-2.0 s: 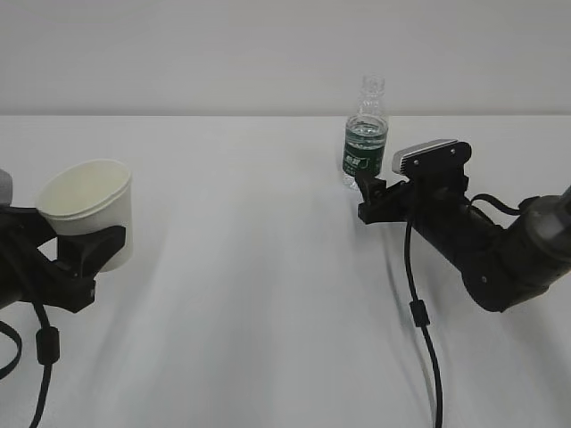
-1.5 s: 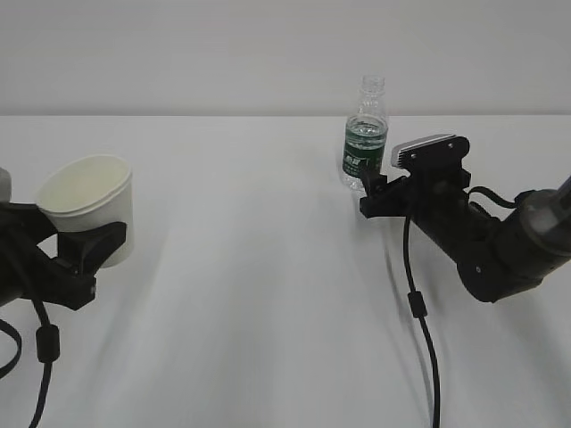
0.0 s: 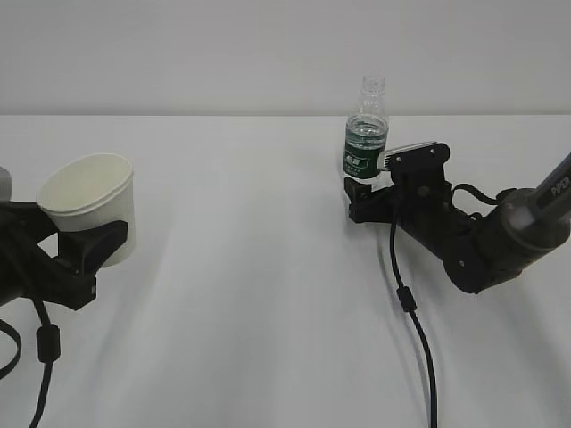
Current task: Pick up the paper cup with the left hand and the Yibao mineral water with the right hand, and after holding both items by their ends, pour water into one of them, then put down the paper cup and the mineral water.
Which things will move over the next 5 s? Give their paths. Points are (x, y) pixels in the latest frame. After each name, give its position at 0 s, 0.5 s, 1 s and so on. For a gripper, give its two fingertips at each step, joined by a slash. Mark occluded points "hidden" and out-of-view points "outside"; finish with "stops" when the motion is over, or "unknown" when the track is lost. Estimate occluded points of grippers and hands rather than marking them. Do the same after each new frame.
robot's right gripper: (346, 185)/(388, 174) (346, 182)/(388, 171) (358, 176)/(400, 166) (362, 169)/(404, 160) (358, 158)/(400, 148) (351, 159)/(391, 147) (348, 158)/(387, 145) (346, 151)/(383, 137) (345, 149)/(382, 135) stops

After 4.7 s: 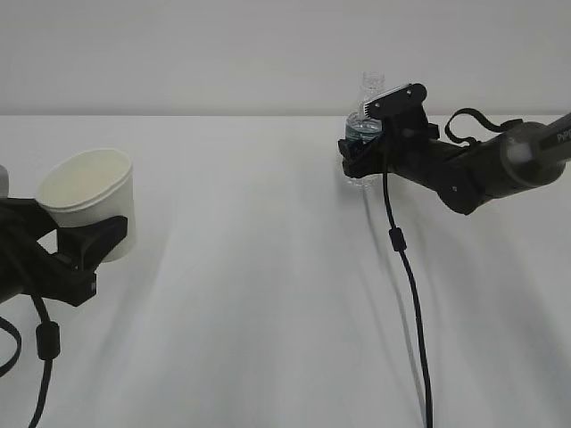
white paper cup: (93, 204) (93, 204) (93, 204) (93, 208) (94, 211) (95, 211) (98, 212) (110, 213) (128, 194) (154, 175) (182, 178)
clear water bottle with green label: (366, 136) (366, 136) (367, 136) (372, 134) (379, 131) (391, 117) (411, 107) (438, 86) (449, 86) (432, 92) (428, 100)
robot's left gripper: (83, 207)/(120, 224) (83, 207)/(120, 224) (83, 208)/(121, 224) (83, 208)/(121, 224) (83, 213)/(121, 230) (84, 214)/(121, 231) (87, 214)/(124, 232) (100, 216)/(136, 234) (122, 195)/(156, 214) (149, 175)/(181, 195) (173, 176)/(201, 195)
robot's right gripper: (344, 147)/(378, 131) (346, 151)/(378, 137) (349, 151)/(376, 139) (354, 150)/(380, 139) (361, 145)/(387, 135) (369, 137)/(398, 127) (383, 129)/(414, 119) (409, 107)/(445, 96) (417, 112)/(453, 97) (402, 118)/(437, 101) (400, 129)/(433, 109)

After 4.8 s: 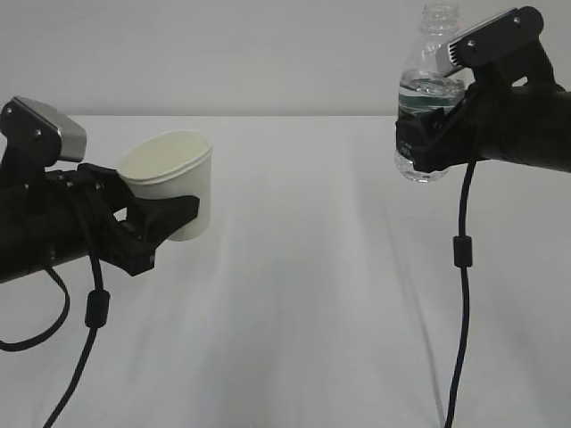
white paper cup: (170, 184) (207, 167) (221, 178) (244, 178) (278, 193) (291, 200) (299, 204) (303, 205) (303, 202) (303, 199) (304, 204)
clear water bottle with green label: (430, 97) (422, 104) (411, 108) (403, 115) (396, 122) (395, 127) (395, 133) (396, 136) stops
robot's left gripper: (164, 187)/(192, 206) (202, 169)/(227, 190) (211, 180)/(235, 203) (236, 169)/(256, 194) (274, 195)/(293, 222) (284, 194)/(302, 222) (300, 207)/(316, 239) (297, 198)/(315, 227) stops
robot's right gripper: (401, 127)/(435, 107) (395, 135)/(427, 113) (385, 142)/(415, 116) (382, 148)/(410, 119) (375, 155)/(399, 121) (375, 164)/(395, 127) (379, 168)/(395, 128) (380, 170)/(394, 128) (380, 159)/(392, 116) (382, 162)/(389, 117) (384, 165)/(386, 120)

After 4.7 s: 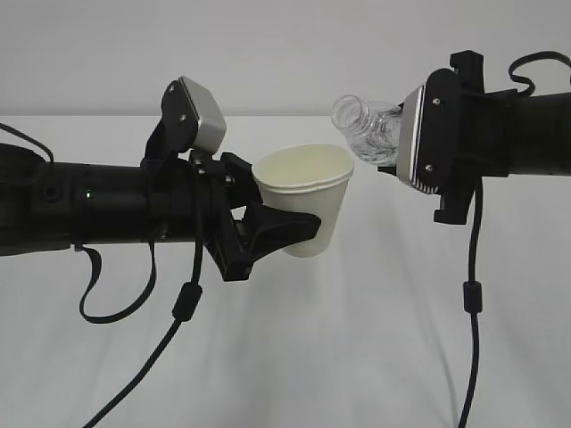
white paper cup: (303, 198) (304, 207) (306, 216) (307, 224) (312, 228) (315, 233) (318, 238) stops
robot's left gripper: (296, 197)/(315, 226) (297, 197)/(315, 226) (298, 203)/(315, 233) (299, 222)/(316, 252) (303, 223)/(320, 253) (307, 230)/(323, 261) (311, 235)/(325, 268) stops
robot's right gripper: (383, 164)/(387, 119) (384, 165)/(385, 120) (385, 165)/(384, 120) (385, 165)/(383, 120) (386, 165)/(382, 120) (387, 164)/(382, 121) (387, 164)/(381, 121) (388, 163)/(380, 121) (387, 149)/(378, 108) stops

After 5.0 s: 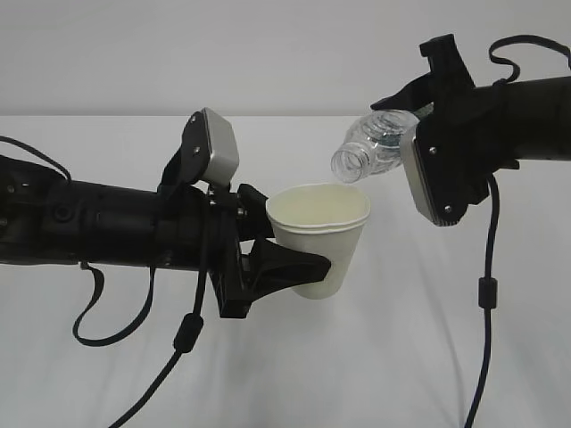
clear water bottle with green label: (399, 133) (398, 125) (397, 119) (397, 119) (397, 119) (397, 117) (396, 112) stops
robot's right gripper: (388, 147)/(377, 106) (387, 130)/(375, 90) (387, 132)/(374, 92) (386, 131)/(374, 91) (386, 131)/(374, 91) (386, 131)/(373, 91) (386, 125)/(373, 85) stops

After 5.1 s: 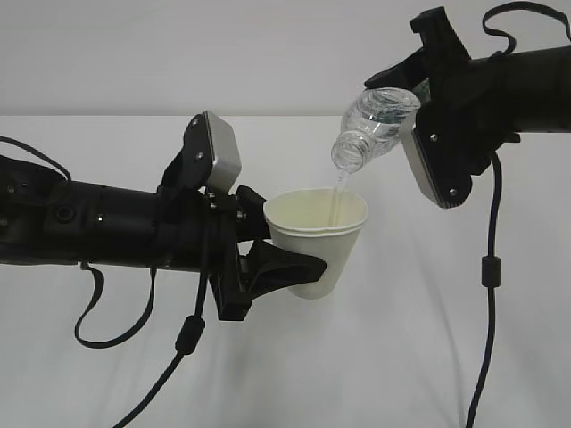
white paper cup: (315, 241) (315, 241) (315, 241) (315, 241) (315, 241) (315, 241) (313, 237) (311, 232) (312, 228) stops
robot's left gripper: (308, 237)/(321, 269) (308, 237)/(321, 269) (308, 237)/(320, 269) (308, 237)/(320, 269) (308, 237)/(320, 269) (308, 237)/(320, 269) (305, 234)/(318, 265) (304, 228)/(318, 259) (306, 224)/(320, 255) stops

